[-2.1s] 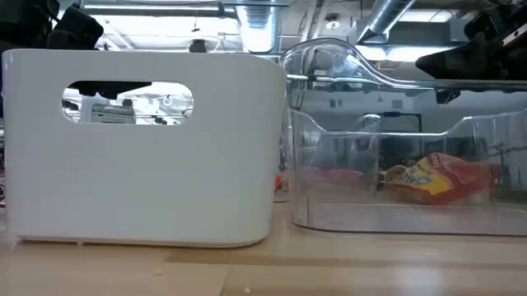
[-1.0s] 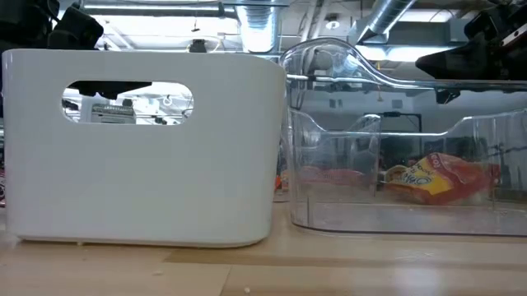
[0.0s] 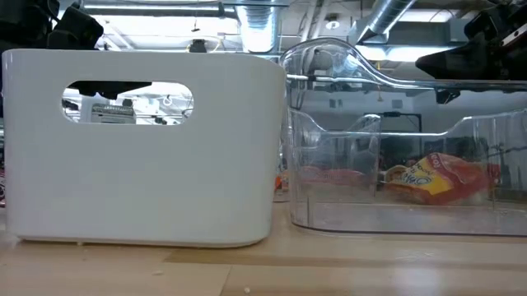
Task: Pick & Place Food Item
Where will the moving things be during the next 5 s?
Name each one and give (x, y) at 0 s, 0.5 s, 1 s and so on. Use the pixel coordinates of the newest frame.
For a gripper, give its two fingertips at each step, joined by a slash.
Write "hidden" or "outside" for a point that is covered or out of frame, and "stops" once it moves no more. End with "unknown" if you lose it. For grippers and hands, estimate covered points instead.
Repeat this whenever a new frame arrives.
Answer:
robot's left gripper: (152, 83)/(152, 83) (152, 83)/(152, 83) (152, 56)/(152, 56) (145, 10)/(145, 10) (147, 21)/(147, 17) (149, 11)/(155, 3) (192, 12)/(197, 9) (168, 56)/(153, 35) (138, 91)/(122, 69) (126, 127)/(112, 113) (124, 124)/(117, 115)
robot's right gripper: (415, 64)/(415, 64) (415, 64)/(415, 64) (418, 20)/(418, 20) outside outside outside outside/(426, 9) outside/(426, 5) outside stops

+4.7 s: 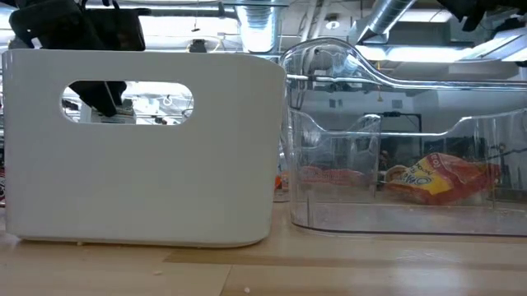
small bottle with white label: (112, 117) (114, 117) (159, 72) (204, 28) (231, 1) hidden hidden (255, 0) (255, 0) hidden hidden
robot's left gripper: (127, 126)/(113, 112) (119, 123)/(110, 113) (112, 61)/(100, 41) outside outside outside outside outside outside outside outside
robot's right gripper: outside outside outside outside/(409, 2) outside/(357, 2) outside outside outside outside outside outside

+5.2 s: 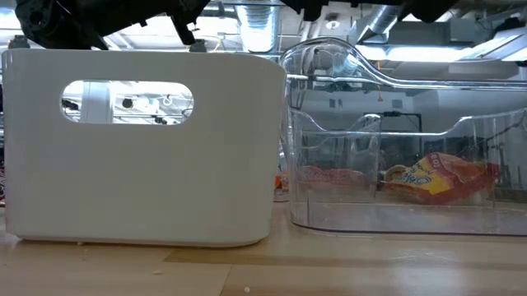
small bottle with white label: hidden hidden hidden hidden (287, 12) (287, 26) (291, 52) (302, 89) (314, 126) (318, 140) (323, 154)
robot's left gripper: outside outside outside outside (213, 12)/outside (190, 11)/outside (190, 16)/outside (189, 23)/(188, 2) stops
robot's right gripper: outside outside outside outside (287, 4)/outside (310, 28)/(310, 21) (313, 48)/(308, 54) (324, 63)/(321, 73) (325, 96)/(323, 104) (328, 114)/(327, 121) (333, 132)/(331, 138)

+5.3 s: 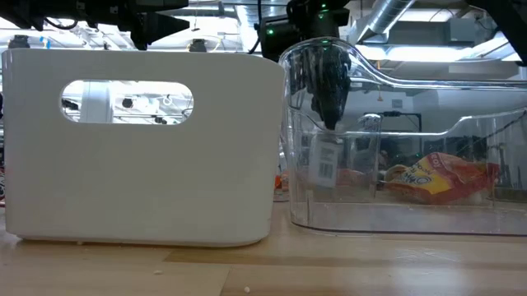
robot's left gripper: (189, 24)/(188, 4) (190, 24)/(188, 4) (189, 24)/(188, 5) (190, 24)/(188, 4) (189, 26)/(188, 7) (189, 30)/(185, 11) (194, 40)/(188, 24) (200, 27)/(196, 9) (201, 27)/(198, 14) (201, 35)/(202, 25) (201, 38)/(202, 28)
robot's right gripper: (332, 132)/(330, 138) (332, 132)/(331, 138) (332, 132)/(330, 139) (331, 129)/(330, 136) (321, 103)/(320, 110) (336, 71)/(336, 74) (353, 49)/(354, 54) (381, 73)/(386, 77) (407, 101)/(408, 106) (432, 138)/(429, 140) (434, 141)/(428, 146)

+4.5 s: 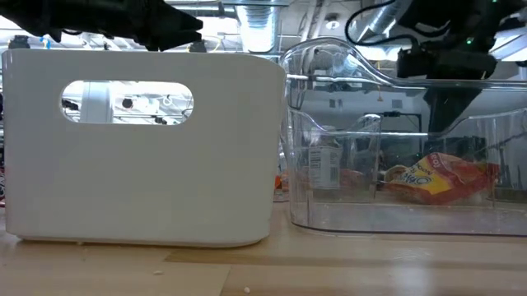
red and yellow snack bag: (441, 179) (441, 179) (441, 180) (441, 180) (442, 183) (442, 181) (431, 141) (410, 79) (402, 61) (397, 54) (392, 68)
robot's left gripper: (201, 35)/(202, 25) (201, 38)/(202, 28) (202, 35)/(201, 24) (202, 33)/(201, 22) (202, 32)/(201, 20) (202, 32)/(201, 20) (202, 31)/(201, 19) (202, 31)/(201, 19) (202, 20)/(201, 6) (202, 15)/outside (200, 5)/outside
robot's right gripper: (432, 138)/(429, 140) (434, 141)/(428, 146) (436, 152)/(430, 156) (432, 154)/(427, 158) (437, 172)/(432, 173) (435, 169)/(435, 169) (417, 121)/(417, 121) (404, 58)/(404, 58) (399, 24)/(399, 24) (385, 11)/(385, 11) (370, 44)/(370, 44)

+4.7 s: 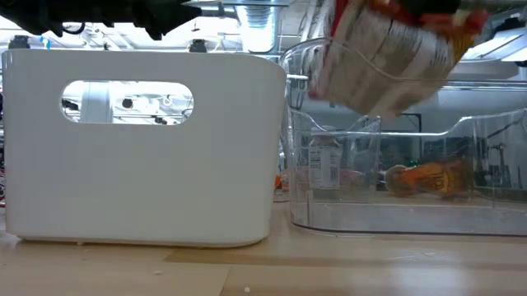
red and yellow snack bag: (395, 51) (390, 79) (385, 107) (392, 142) (399, 177) stops
robot's left gripper: (201, 10)/outside (200, 0)/outside outside outside outside (200, 4)/outside (202, 31)/(201, 20) (202, 44)/(202, 34) stops
robot's right gripper: (379, 36)/(379, 36) (371, 67)/(371, 67) (362, 79)/(362, 79) (356, 71)/(355, 78) (373, 37)/(373, 60) (441, 64)/(447, 68) (447, 102)/(454, 97) (441, 107)/(447, 102) (450, 123)/(451, 119) (472, 143)/(468, 142) (477, 159)/(473, 156)

